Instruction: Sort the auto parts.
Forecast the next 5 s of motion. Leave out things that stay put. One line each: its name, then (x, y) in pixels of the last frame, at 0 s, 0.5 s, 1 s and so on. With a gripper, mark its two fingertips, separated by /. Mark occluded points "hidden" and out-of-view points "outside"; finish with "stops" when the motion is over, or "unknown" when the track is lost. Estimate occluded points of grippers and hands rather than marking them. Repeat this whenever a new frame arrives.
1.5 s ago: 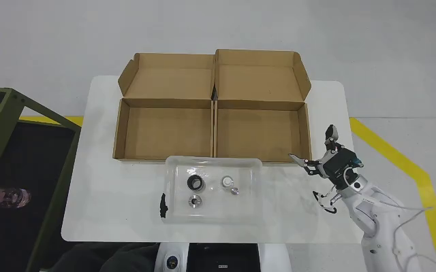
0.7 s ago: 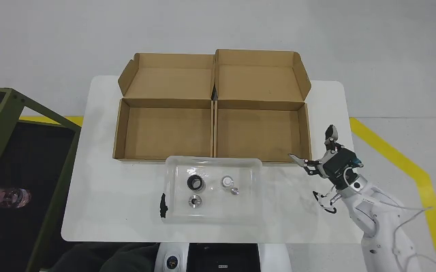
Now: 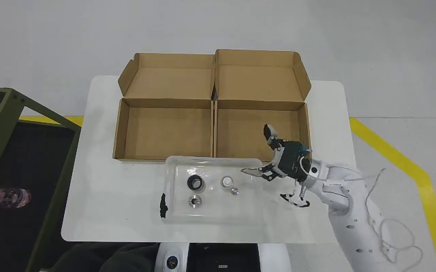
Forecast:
small white bottle: (227, 182) (227, 182) (227, 182) (226, 183) (225, 183) (222, 182) (217, 171) (215, 152) (221, 131) (225, 123) (232, 119)
robot's right gripper: (241, 173)/(260, 128) (220, 196)/(228, 145) (217, 213)/(216, 162) (226, 216)/(224, 168) (222, 205)/(222, 172) (218, 189)/(218, 177) (209, 178)/(211, 165) (208, 159)/(211, 145) (213, 138)/(217, 123) (217, 129)/(222, 115) (225, 123)/(229, 112)

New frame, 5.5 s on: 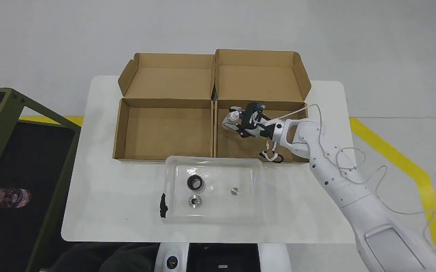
robot's right gripper: (224, 123)/(228, 113) (224, 128)/(229, 113) (226, 128)/(240, 88) (227, 136)/(239, 90) (225, 169)/(233, 118) (227, 202)/(229, 151) (229, 221)/(227, 171) (231, 218)/(227, 172) (235, 212)/(230, 170) (233, 207)/(228, 178) (233, 200)/(229, 182)

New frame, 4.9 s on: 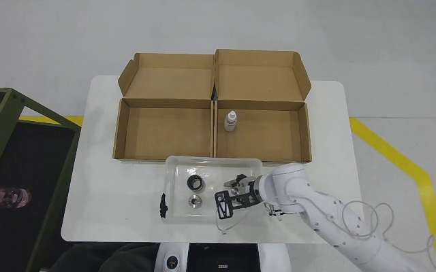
small silver metal plug: (234, 191) (233, 189) (224, 171) (223, 157) (234, 147) (245, 137) (249, 132) hidden hidden hidden (245, 131)
robot's right gripper: (233, 201)/(228, 182) (230, 192)/(229, 187) (215, 178)/(215, 173) (218, 153)/(218, 148) (231, 135)/(231, 130) (247, 135)/(248, 130) (246, 137)/(246, 133) (246, 134)/(246, 130) (242, 139)/(243, 126) (242, 140)/(249, 108) (236, 147)/(250, 104)

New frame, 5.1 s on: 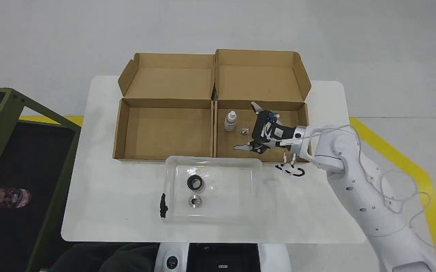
black cylindrical sleeve: (196, 183) (196, 183) (196, 183) (196, 183) (196, 183) (196, 183) (196, 183) (192, 181) (187, 174) (185, 163) (191, 141)
robot's right gripper: (234, 151)/(249, 107) (217, 179)/(229, 129) (202, 205)/(205, 153) (194, 216)/(193, 166) (191, 206)/(191, 170) (193, 195)/(194, 169) (191, 195)/(191, 169) (188, 191)/(188, 173) (183, 185)/(184, 165) (179, 175)/(182, 154) (185, 150)/(191, 129)

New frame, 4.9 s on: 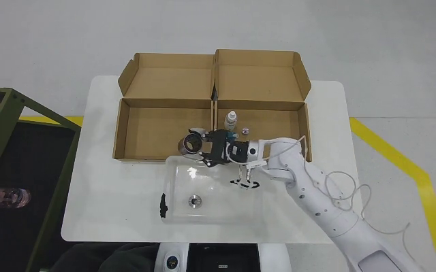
black cylindrical sleeve: (190, 145) (196, 126) (191, 124) (188, 122) (191, 120) (195, 120) hidden hidden (198, 120) stops
robot's right gripper: (184, 155)/(189, 134) (189, 135)/(196, 115) (184, 131)/(189, 113) (183, 132)/(187, 114) (187, 129)/(191, 112) (190, 130)/(192, 113) (189, 135)/(194, 102) (170, 129)/(174, 101) (171, 153)/(174, 120) (178, 186)/(177, 157) (183, 211)/(179, 178)

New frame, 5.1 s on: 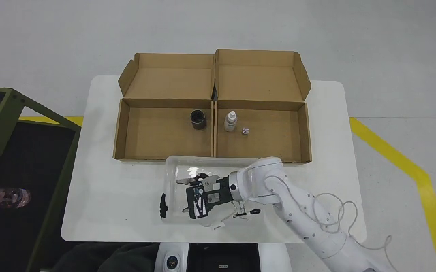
silver metal bushing: hidden (195, 201) hidden hidden hidden (185, 175) (186, 160) (187, 154) (187, 144) (190, 139) (192, 139)
robot's right gripper: (185, 213)/(180, 181) (192, 218)/(186, 189) (193, 213)/(188, 190) (191, 206)/(188, 193) (185, 197)/(183, 184) (180, 182)/(179, 168) (184, 164)/(185, 148) (185, 157)/(186, 140) (182, 152)/(183, 136) (185, 146)/(186, 132) (186, 146)/(186, 133)

